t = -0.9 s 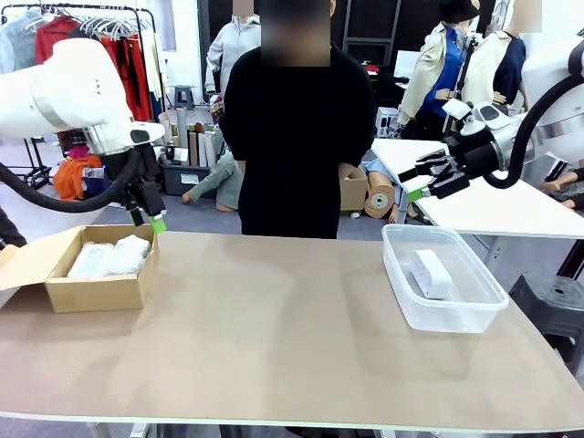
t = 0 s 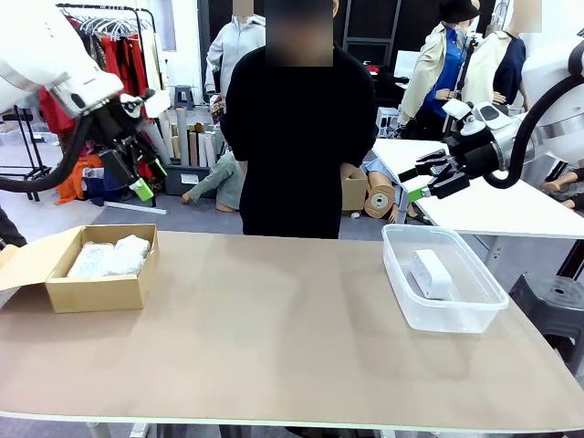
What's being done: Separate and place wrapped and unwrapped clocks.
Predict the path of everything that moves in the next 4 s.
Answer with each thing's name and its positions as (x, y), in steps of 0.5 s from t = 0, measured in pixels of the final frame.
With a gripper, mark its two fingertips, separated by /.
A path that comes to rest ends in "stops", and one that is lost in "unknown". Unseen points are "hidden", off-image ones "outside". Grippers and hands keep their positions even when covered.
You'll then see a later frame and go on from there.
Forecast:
robot's left gripper: (149, 197)/(163, 179) (151, 189)/(167, 169) (163, 173)/(177, 153) (165, 187)/(180, 165) (166, 182)/(177, 162) stops

